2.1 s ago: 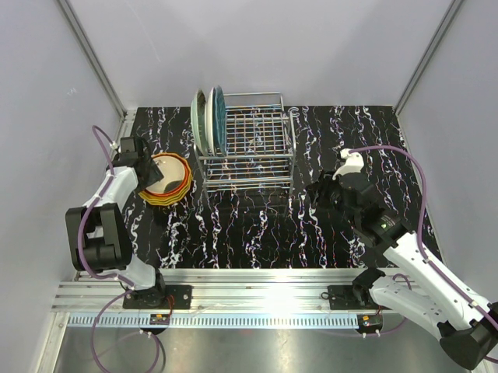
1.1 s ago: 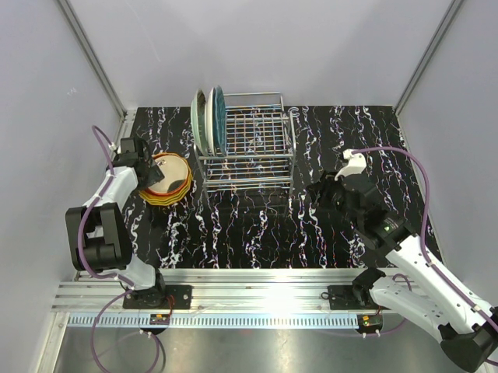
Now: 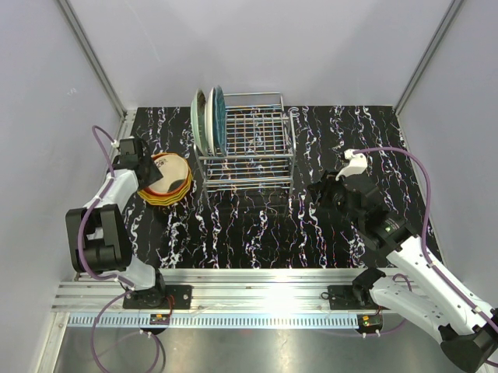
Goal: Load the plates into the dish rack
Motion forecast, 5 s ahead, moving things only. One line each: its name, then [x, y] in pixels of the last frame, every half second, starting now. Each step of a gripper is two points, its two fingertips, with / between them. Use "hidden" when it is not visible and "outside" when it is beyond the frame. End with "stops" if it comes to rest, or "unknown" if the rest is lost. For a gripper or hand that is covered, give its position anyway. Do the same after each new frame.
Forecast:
cream floral plate: [168, 174] [166, 176] [165, 176] [160, 176] [155, 178] [150, 176] [175, 199] [188, 206] [193, 208] [197, 204] [224, 181]
robot's left gripper: [148, 184]/[158, 178] [143, 190]/[158, 181] [145, 188]/[149, 186] [138, 182]/[138, 182] [132, 179]/[133, 179] [129, 183]/[129, 183] [150, 205]/[150, 204] [164, 213]/[165, 213] [170, 212]/[170, 212] [169, 212]/[182, 203] [151, 193]/[173, 179]
robot's right gripper: [309, 186]/[318, 186] [310, 186]/[318, 186] [310, 186]/[318, 186] [306, 187]/[313, 187] [291, 197]/[297, 194] [277, 207]/[283, 202] [230, 242]/[236, 225] [197, 248]/[202, 230] [191, 224]/[193, 219] [191, 223]/[191, 222] [209, 224]/[209, 223]

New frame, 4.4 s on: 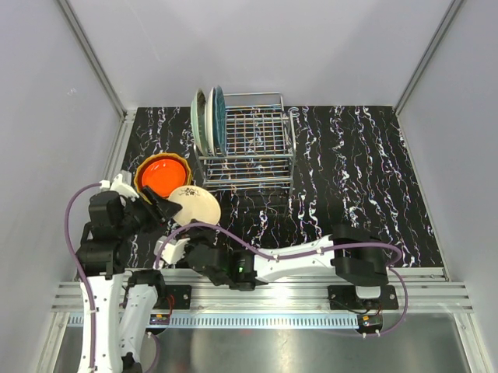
cream floral plate: [194, 207] [221, 184] [247, 160] [265, 138] [243, 125] [234, 123] [232, 126] [231, 130] stops
robot's left gripper: [169, 212]/[180, 205] [154, 196]/[176, 182] [136, 186]/[162, 173] [139, 196]/[165, 184] [138, 195]/[164, 184] [138, 195]/[164, 184] [138, 195]/[164, 184] [138, 195]/[164, 184] [137, 195]/[163, 184] [132, 200]/[158, 187] [129, 183]/[153, 171]
robot's right gripper: [192, 222]/[192, 221] [204, 225]/[204, 224] [243, 201]/[244, 200] [265, 142]/[266, 142] [240, 121]/[241, 121] [232, 124]/[233, 124] [230, 124]/[231, 124] [228, 124]/[233, 124] [233, 123]/[241, 122] [270, 156]/[280, 153] [292, 182]/[293, 181]

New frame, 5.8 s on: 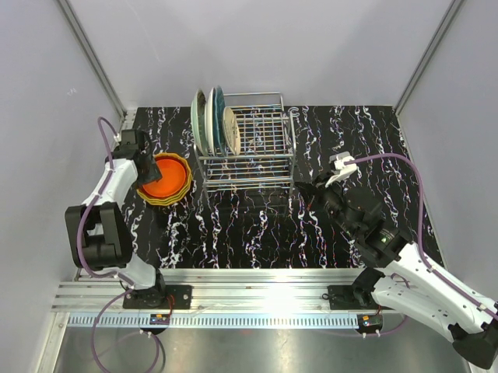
bright orange plate: [164, 177] [164, 177] [165, 177] [164, 176] [160, 175] [157, 172] [173, 185] [183, 197] [191, 208] [199, 212] [206, 211]
robot's left gripper: [142, 186]/[155, 180] [144, 189]/[155, 184] [146, 190]/[156, 185] [145, 186]/[149, 184] [140, 178]/[140, 178] [138, 176]/[138, 176] [154, 190]/[154, 190] [163, 211]/[164, 211] [170, 218]/[170, 218] [172, 217]/[173, 217] [167, 216]/[180, 205]
robot's right gripper: [297, 181]/[297, 181] [298, 181]/[298, 181] [298, 181]/[298, 181] [299, 181]/[299, 181] [290, 184]/[291, 183] [262, 206]/[265, 201] [241, 230]/[247, 220] [215, 245]/[223, 226] [200, 244]/[204, 224] [200, 226]/[200, 225] [204, 225]/[205, 223]

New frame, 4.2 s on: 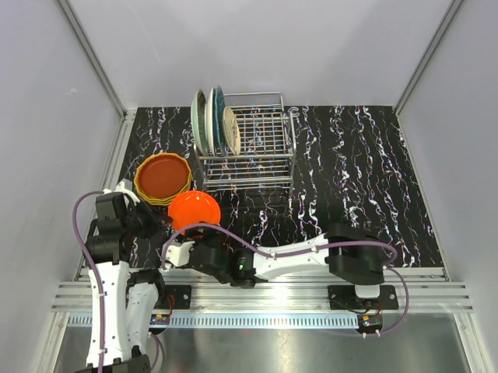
bright orange plate: [194, 212] [201, 211] [208, 211] [229, 188] [257, 148] [248, 116] [238, 122] [237, 124] [238, 126] [239, 129] [240, 130]
robot's left gripper: [171, 218]/[171, 218] [173, 216]/[175, 215] [163, 210]/[179, 198] [142, 181]/[162, 167] [137, 189]/[162, 175] stops
robot's right gripper: [198, 239]/[201, 222] [201, 225]/[201, 224] [208, 224]/[208, 223] [227, 216]/[228, 215] [256, 170]/[258, 169] [247, 133]/[249, 132] [237, 137]/[238, 136] [235, 136]/[236, 135] [235, 136]/[237, 136] [234, 136]/[238, 135] [243, 145]/[250, 142]

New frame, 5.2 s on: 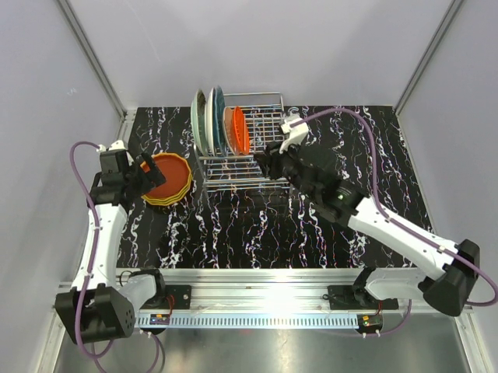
reddish-brown plate: [163, 176] [163, 176] [163, 176] [163, 176] [163, 176] [163, 176] [163, 176] [164, 176] [165, 175] [163, 174] [157, 166]
robot's left gripper: [138, 190]/[163, 177] [138, 199]/[157, 187] [136, 192]/[153, 181] [138, 190]/[144, 186] [139, 190]/[143, 187] [137, 189]/[144, 184] [138, 186]/[145, 182] [142, 190]/[148, 186] [146, 188]/[146, 188] [142, 185]/[142, 185] [135, 182]/[135, 182]
robot's right gripper: [255, 154]/[263, 151] [280, 178]/[282, 177] [289, 183]/[290, 182] [288, 183]/[289, 182] [288, 182]/[289, 182] [288, 183]/[289, 182] [288, 183]/[289, 182] [289, 182]/[290, 182] [289, 182]/[290, 182] [289, 181]/[290, 180] [276, 197]/[283, 190]

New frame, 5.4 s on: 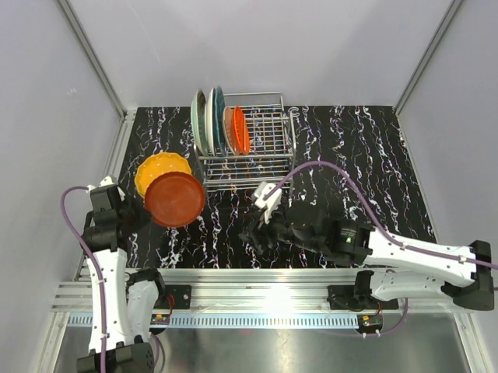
reddish-brown plate: [174, 199] [186, 212] [194, 220] [195, 221] [220, 211] [251, 199] [274, 169] [267, 117] [246, 119] [246, 122] [246, 124]
robot's left gripper: [152, 214]/[152, 214] [161, 224]/[162, 224] [170, 231]/[170, 231] [169, 234]/[181, 227] [148, 211]/[172, 197] [132, 189]/[158, 174] [138, 197]/[163, 184] stops
robot's right gripper: [240, 234]/[253, 214] [213, 262]/[217, 236] [199, 253]/[198, 233] [194, 239]/[194, 237] [207, 239]/[208, 237] [240, 238]/[242, 235] [280, 177]/[282, 176] [262, 115]/[265, 114] [242, 125]/[244, 124] [246, 121]/[248, 121] [243, 126]/[246, 126]

